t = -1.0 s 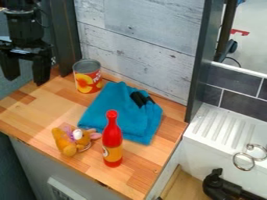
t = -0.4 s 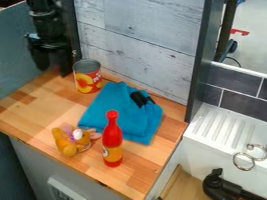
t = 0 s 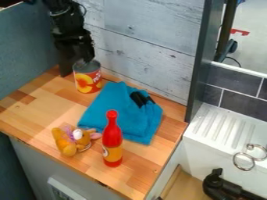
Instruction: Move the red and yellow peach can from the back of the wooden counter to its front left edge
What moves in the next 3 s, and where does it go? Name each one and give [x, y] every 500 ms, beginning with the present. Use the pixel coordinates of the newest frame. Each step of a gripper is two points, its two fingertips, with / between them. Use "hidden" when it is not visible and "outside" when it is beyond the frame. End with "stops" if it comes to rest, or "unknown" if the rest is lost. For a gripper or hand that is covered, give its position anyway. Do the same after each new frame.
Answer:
red and yellow peach can: [88, 76] [87, 75] [86, 73] [82, 77] [67, 88] [41, 105] [22, 111]
black robot gripper: [69, 61]/[88, 61] [78, 62]/[96, 63] [86, 62]/[104, 64] [76, 69]/[96, 74] [56, 82]/[78, 89] [27, 101]/[53, 107] [7, 108]/[37, 112]

